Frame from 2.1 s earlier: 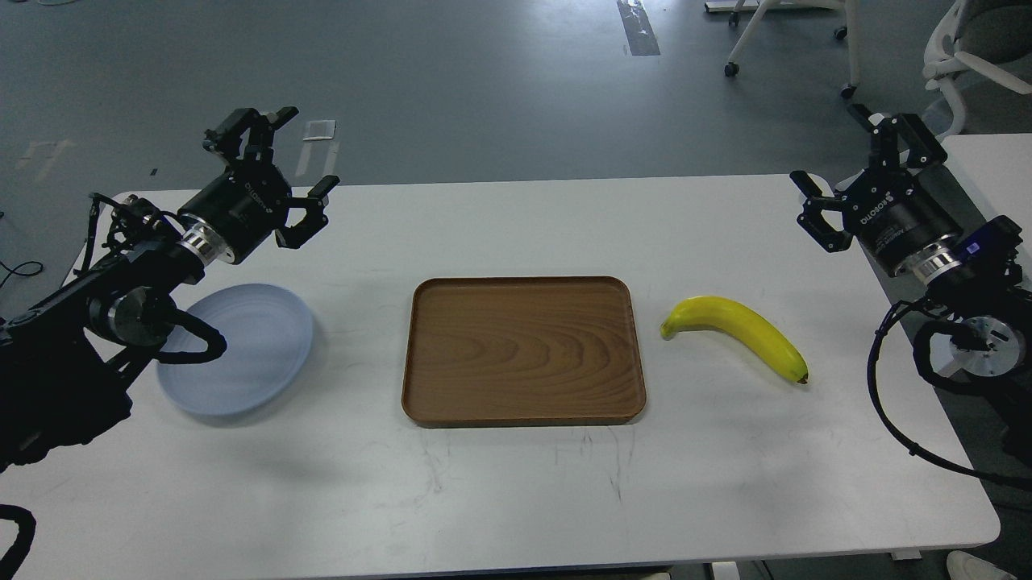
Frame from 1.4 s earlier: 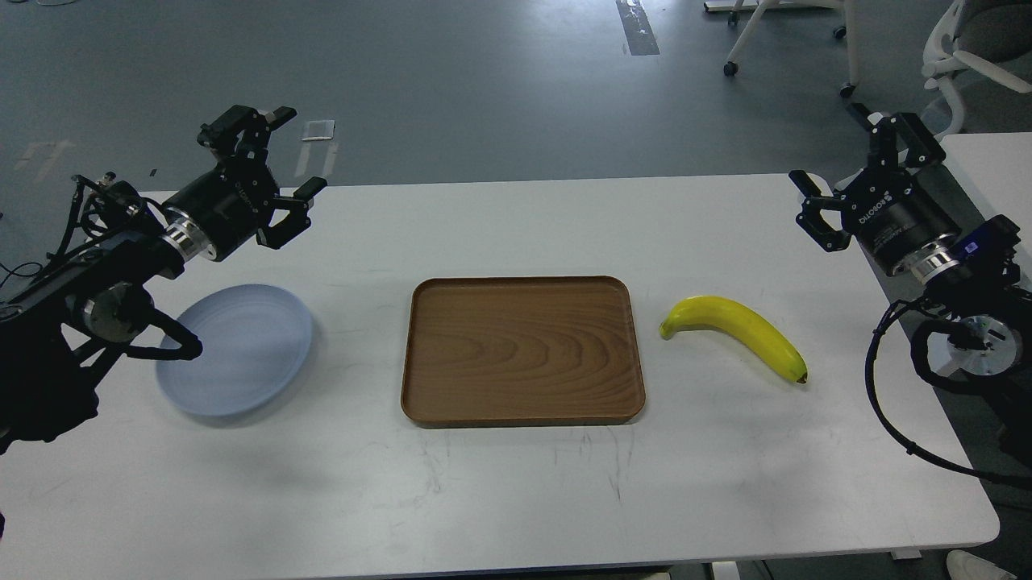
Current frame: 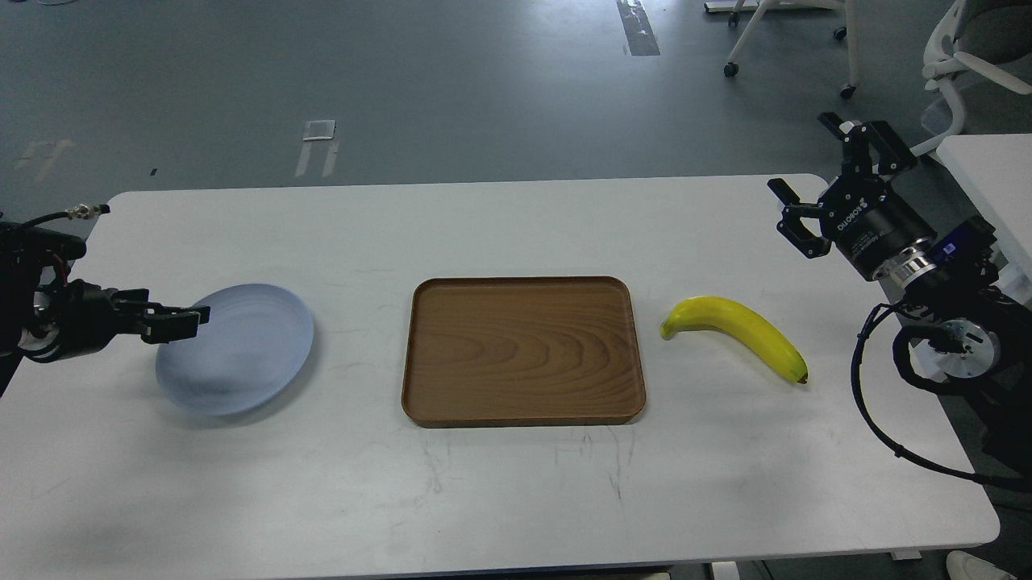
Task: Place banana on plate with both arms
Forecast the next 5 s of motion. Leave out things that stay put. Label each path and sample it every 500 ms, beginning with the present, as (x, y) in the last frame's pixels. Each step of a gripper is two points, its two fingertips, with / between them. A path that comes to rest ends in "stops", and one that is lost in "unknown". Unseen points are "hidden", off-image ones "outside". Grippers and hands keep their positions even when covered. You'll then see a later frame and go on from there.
light blue plate: (235, 350) (235, 350) (235, 350) (235, 350) (262, 334) (311, 305) (370, 288) (468, 319) (522, 338) (521, 349) (545, 346)
robot's left gripper: (206, 317)/(149, 304) (190, 334)/(133, 329) (191, 348)/(140, 347) (187, 351)/(168, 351) (172, 340)/(172, 340) (207, 278)/(207, 278) (327, 248)/(327, 248) (421, 273)/(421, 273) (476, 289)/(476, 289) (473, 302)/(473, 302) (497, 302)/(497, 302)
robot's right gripper: (831, 113)/(780, 173) (833, 113)/(782, 173) (833, 113)/(782, 173) (833, 113)/(782, 173) (834, 113)/(782, 173) (836, 109)/(784, 170) (840, 105)/(788, 166) (876, 34)/(814, 101) outside/(796, 26) outside/(798, 38) outside/(796, 51)

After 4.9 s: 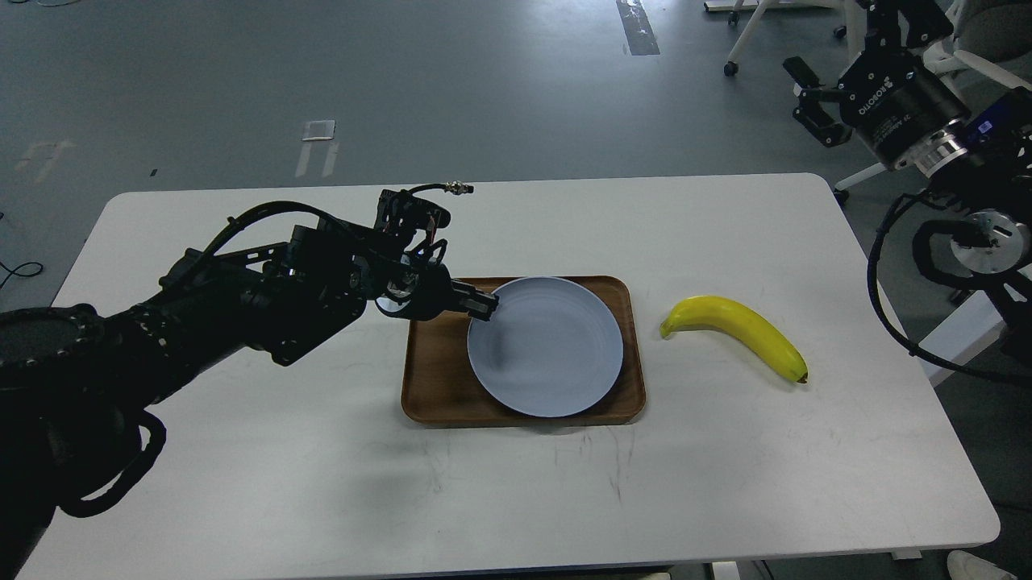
yellow banana: (738, 330) (738, 330) (738, 330) (738, 330) (738, 330) (738, 330) (738, 330) (738, 330) (737, 331) (731, 324) (717, 281)
robot's left gripper: (497, 303)/(497, 303) (485, 296)/(485, 296) (498, 303)/(473, 295) (519, 263)/(469, 255) (412, 74)/(396, 130) (378, 21)/(376, 87) (374, 22)/(372, 88) (370, 22)/(368, 88) (368, 20)/(367, 86) stops
robot's right gripper: outside/(796, 51) outside/(796, 54) outside/(797, 54) outside/(821, 48) (879, 31)/(854, 102) (708, 150)/(752, 154) (719, 288)/(764, 256) (712, 321)/(756, 289) (717, 334)/(756, 307) (731, 330)/(736, 326) (728, 265)/(734, 260)

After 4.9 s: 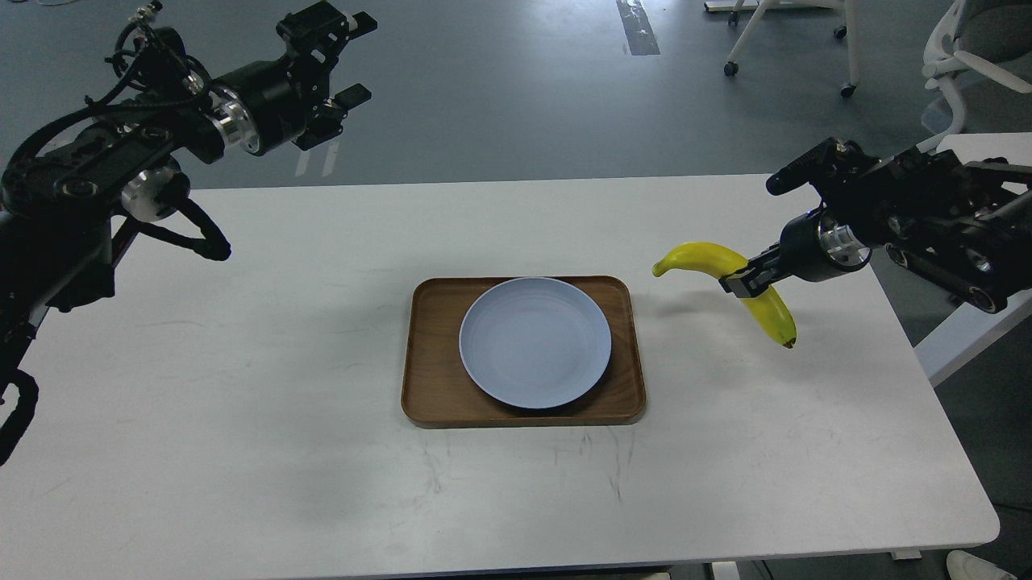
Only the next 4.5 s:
yellow banana: (732, 282) (648, 278) (580, 298) (536, 315) (540, 316) (542, 325) stops
robot's left gripper: (367, 14)/(365, 80) (365, 9)/(364, 77) (367, 10)/(365, 77) (366, 9)/(364, 76) (364, 8)/(363, 76) (358, 7)/(357, 75) (350, 5)/(349, 73) (319, 3)/(335, 74) (334, 111)/(359, 172) unknown
robot's right gripper: (732, 281)/(738, 277) (642, 258)/(648, 252) (570, 298)/(576, 291) (533, 315)/(540, 308) (535, 318)/(550, 305) (533, 330)/(570, 298) (519, 229)/(567, 210) (719, 18)/(714, 84) (734, 79)/(712, 144) unknown

